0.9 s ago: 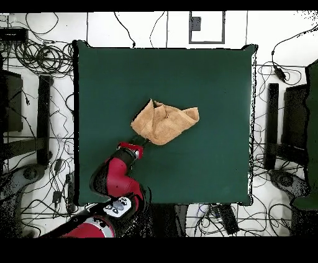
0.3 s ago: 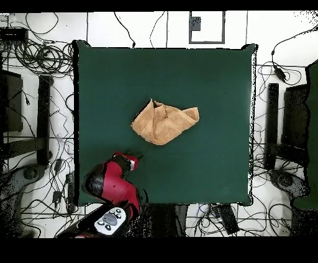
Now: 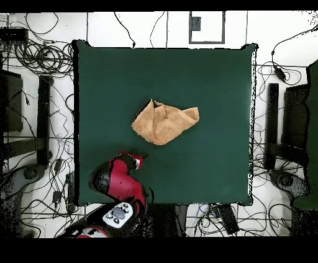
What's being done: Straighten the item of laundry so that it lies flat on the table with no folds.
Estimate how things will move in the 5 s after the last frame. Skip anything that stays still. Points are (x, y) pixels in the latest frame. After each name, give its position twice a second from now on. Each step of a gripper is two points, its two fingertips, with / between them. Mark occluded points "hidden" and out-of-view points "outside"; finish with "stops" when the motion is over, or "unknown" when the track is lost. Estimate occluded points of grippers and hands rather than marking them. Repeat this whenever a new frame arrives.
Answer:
gripper: (138, 151)/(146, 153) (138, 150)/(146, 151) (138, 149)/(146, 150) (138, 149)/(146, 149) stops

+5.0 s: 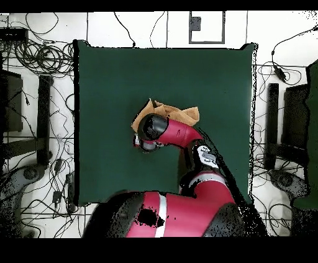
gripper: (139, 146)/(148, 148) (139, 146)/(148, 147) (139, 146)/(148, 147) (140, 144)/(149, 147) (141, 143)/(149, 146) (142, 141)/(151, 144) (142, 142)/(151, 142) stops

